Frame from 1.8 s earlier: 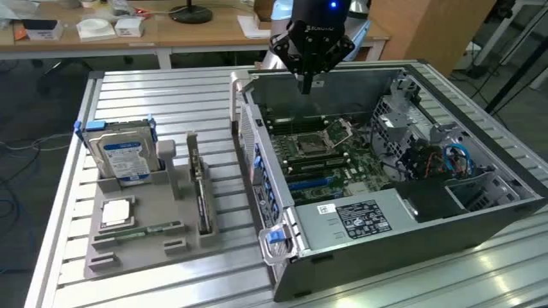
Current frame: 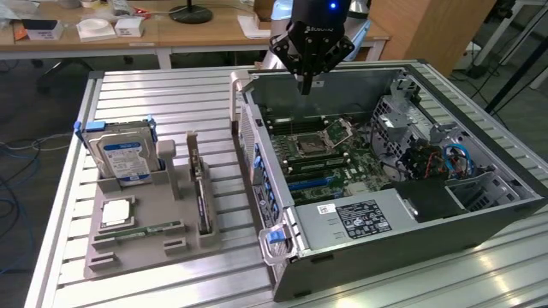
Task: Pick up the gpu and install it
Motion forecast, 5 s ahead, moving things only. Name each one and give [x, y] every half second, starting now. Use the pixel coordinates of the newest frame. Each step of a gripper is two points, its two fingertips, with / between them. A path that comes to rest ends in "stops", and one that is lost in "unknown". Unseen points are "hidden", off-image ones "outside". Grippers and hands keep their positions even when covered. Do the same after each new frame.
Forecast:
gripper: [300, 90]/[300, 90] [300, 90]/[300, 90] [298, 90]/[298, 90] [293, 91]/[293, 91] [290, 91]/[289, 91] [287, 91]/[287, 91] [285, 91]/[285, 91] [284, 91]/[283, 91] stops

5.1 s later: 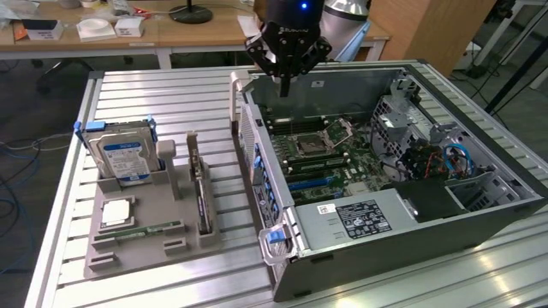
gripper: [280, 92]/[279, 92] [278, 92]/[278, 92] [276, 92]/[276, 92] [273, 92]/[273, 92] [270, 93]/[270, 93] [268, 93]/[267, 93] [265, 93]/[264, 93] [261, 93]/[261, 93] [257, 94]/[257, 94] [254, 94]/[254, 94] [253, 94]/[253, 94]

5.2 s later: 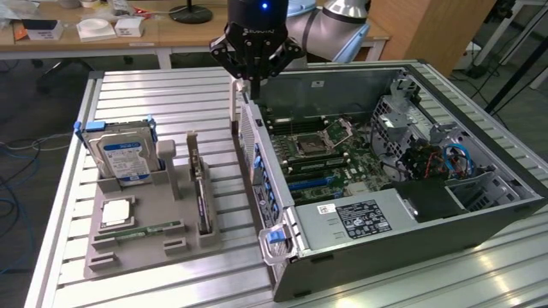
gripper: [252, 95]/[251, 95] [247, 96]/[246, 96] [243, 96]/[243, 96] [238, 97]/[238, 97] [233, 98]/[233, 98] [230, 98]/[229, 98] [227, 99]/[226, 99] [223, 99]/[223, 99] [218, 100]/[217, 100] [213, 100]/[213, 100] [209, 101]/[208, 101]

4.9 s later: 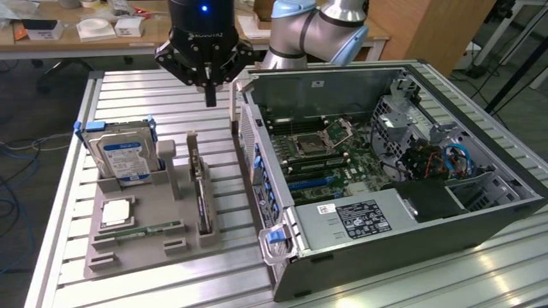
gripper: [210, 101]/[209, 101] [205, 102]/[205, 102] [201, 102]/[201, 102] [199, 102]/[199, 102] [199, 102]/[199, 102] [199, 102]/[199, 102] [204, 102]/[194, 103] [212, 101]/[186, 102] stops

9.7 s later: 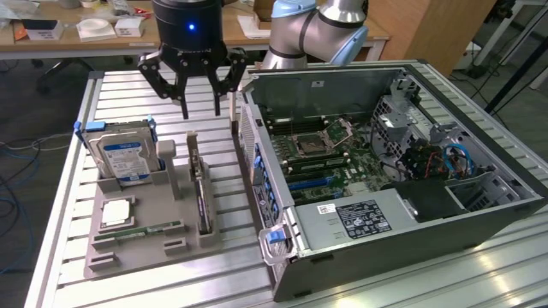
gripper: [214, 110]/[186, 112] [214, 111]/[186, 114] [215, 113]/[186, 116] [215, 115]/[186, 117] [215, 116]/[186, 118] [215, 117]/[187, 120] [215, 119]/[187, 121] [216, 120]/[187, 122] stops

